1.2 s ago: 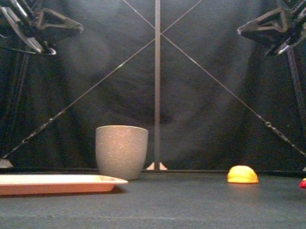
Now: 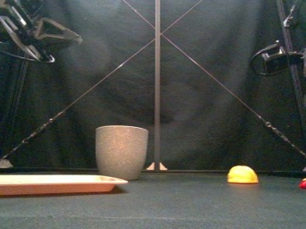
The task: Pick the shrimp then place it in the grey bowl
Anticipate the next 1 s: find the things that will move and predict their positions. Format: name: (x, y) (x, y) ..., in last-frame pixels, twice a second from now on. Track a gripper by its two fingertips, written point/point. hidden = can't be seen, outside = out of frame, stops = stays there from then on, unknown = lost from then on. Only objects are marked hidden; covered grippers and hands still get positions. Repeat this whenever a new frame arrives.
robot's left gripper: (88, 43)/(88, 43) (89, 46)/(89, 46) (88, 50)/(88, 50)
robot's right gripper: (304, 97)/(303, 119) outside (304, 138)/outside

